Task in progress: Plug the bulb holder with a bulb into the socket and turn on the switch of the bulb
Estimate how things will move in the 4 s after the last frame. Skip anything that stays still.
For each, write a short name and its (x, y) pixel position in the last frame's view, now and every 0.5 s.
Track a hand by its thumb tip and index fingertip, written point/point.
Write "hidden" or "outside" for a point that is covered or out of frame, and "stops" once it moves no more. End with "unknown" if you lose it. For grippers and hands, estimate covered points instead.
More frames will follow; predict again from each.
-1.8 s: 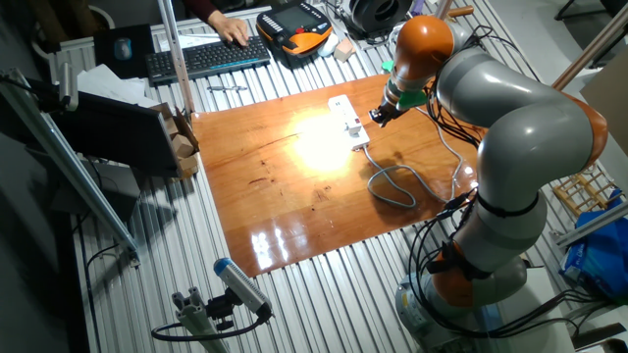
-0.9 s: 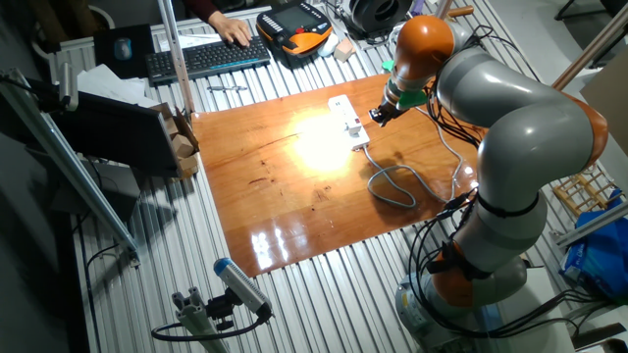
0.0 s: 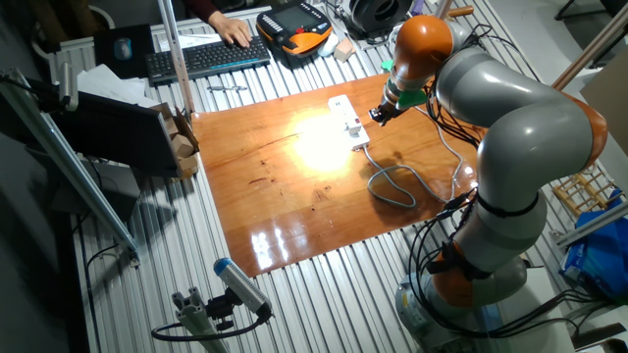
white paper sheet: (191, 47) (191, 47) (191, 47) (191, 47) (191, 47) (191, 47) (207, 45) (209, 38) (208, 29)
human hand: (251, 38)/(249, 45) (251, 38)/(249, 45) (251, 38)/(249, 45) (251, 38)/(249, 45) (251, 38)/(249, 45) (244, 34)/(242, 42) (216, 30)/(211, 37) (221, 25)/(215, 30) (232, 19)/(226, 23)

